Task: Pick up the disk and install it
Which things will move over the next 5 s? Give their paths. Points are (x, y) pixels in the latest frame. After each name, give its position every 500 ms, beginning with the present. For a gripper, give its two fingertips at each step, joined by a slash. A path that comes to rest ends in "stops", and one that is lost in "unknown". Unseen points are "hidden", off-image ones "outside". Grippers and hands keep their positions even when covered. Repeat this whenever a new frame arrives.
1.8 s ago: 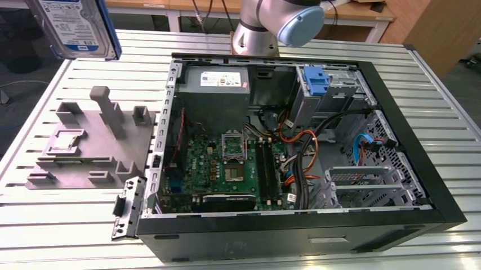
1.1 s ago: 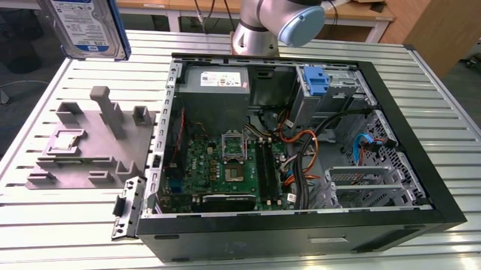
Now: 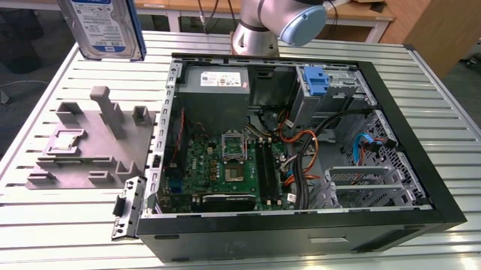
hard disk in blue caddy: (101, 18) (110, 19) (119, 19) (128, 19) (137, 19) (146, 19) (156, 20) (166, 20) (177, 20) (187, 20) (198, 21)
gripper: outside outside outside/(112, 0) outside/(123, 1) outside/(133, 1) outside/(144, 1) outside/(156, 2) outside/(167, 2) outside/(178, 3) outside/(189, 3) outside/(200, 4)

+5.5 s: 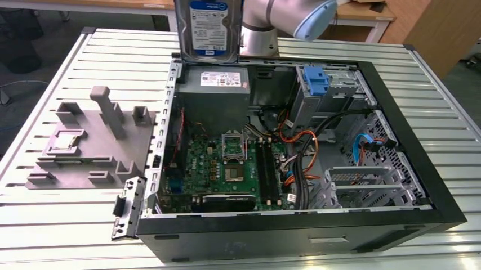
hard disk in blue caddy: (209, 21) (220, 21) (230, 22) (240, 22) (249, 22) (258, 22) (266, 23) (272, 24) (275, 25) (276, 27) (276, 29)
gripper: outside/(211, 4) outside/(223, 5) outside/(233, 5) outside/(244, 5) outside/(253, 6) outside/(263, 6) outside/(271, 7) outside/(279, 7) outside/(281, 7) (279, 1)/(282, 9) (280, 3)/(282, 11)

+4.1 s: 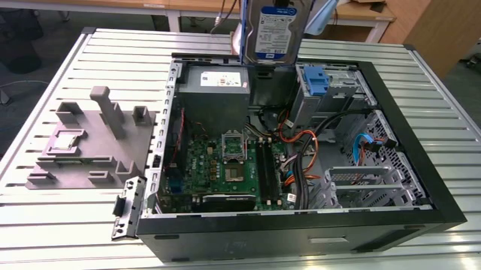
hard disk in blue caddy: (275, 25) (276, 27) (277, 30) (277, 32) (278, 35) (279, 37) (280, 40) (281, 43) (282, 46) (283, 49) (284, 52)
gripper: outside/(281, 8) (279, 2)/(282, 10) (280, 4)/(283, 12) (281, 6)/(283, 15) (282, 9)/(284, 17) (283, 11)/(285, 20) (284, 14)/(286, 23) (285, 17)/(287, 26) (286, 20)/(289, 29) (287, 23)/(290, 32) (288, 26)/(291, 36)

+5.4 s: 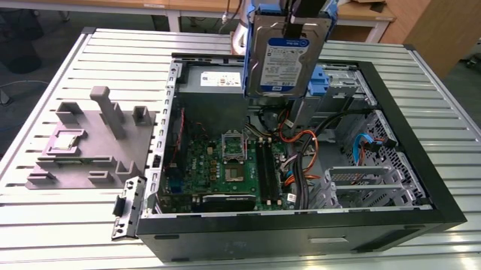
hard disk in blue caddy: (285, 55) (287, 60) (288, 65) (290, 70) (292, 76) (293, 81) (295, 86) (296, 92) (298, 98) (299, 104) (300, 108)
gripper: (289, 29)/(292, 39) (290, 33)/(294, 43) (292, 37)/(295, 48) (294, 42)/(297, 53) (296, 47)/(299, 59) (298, 53)/(301, 65) (300, 58)/(304, 71) (302, 64)/(306, 78) (304, 69)/(308, 84) (305, 74)/(310, 89) (307, 79)/(312, 94)

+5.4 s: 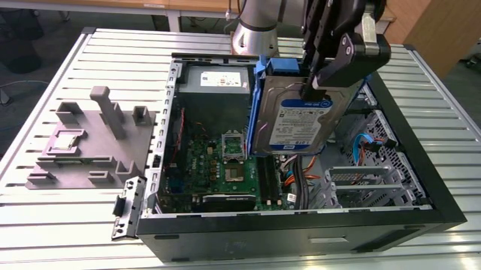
hard disk in blue caddy: (301, 113) (303, 118) (304, 122) (306, 126) (312, 127) (319, 127) (327, 127) (327, 127) (333, 127) (342, 128) (351, 129)
gripper: (308, 83)/(313, 98) (310, 87)/(315, 104) (312, 93)/(317, 110) (313, 95)/(319, 112) (319, 96)/(325, 113) (328, 96)/(334, 113) (334, 96)/(341, 114) (334, 96)/(341, 114) (340, 97)/(347, 114) (352, 97)/(359, 114) (360, 99)/(368, 116)

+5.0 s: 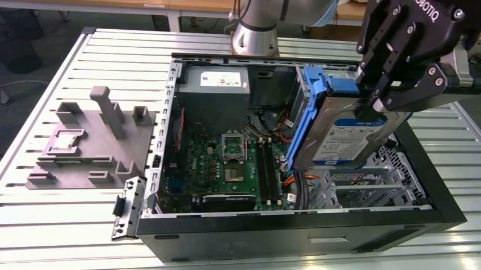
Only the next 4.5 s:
hard disk in blue caddy: (351, 129) (359, 130) (366, 130) (374, 131) (380, 132) (385, 133) (390, 135) (393, 136) (396, 137) (398, 137)
gripper: (360, 99)/(368, 116) (367, 100)/(375, 117) (377, 101)/(385, 118) (385, 102)/(394, 119) (392, 103)/(401, 119) (398, 104)/(408, 121) (403, 106)/(413, 122) (410, 107)/(420, 123) stops

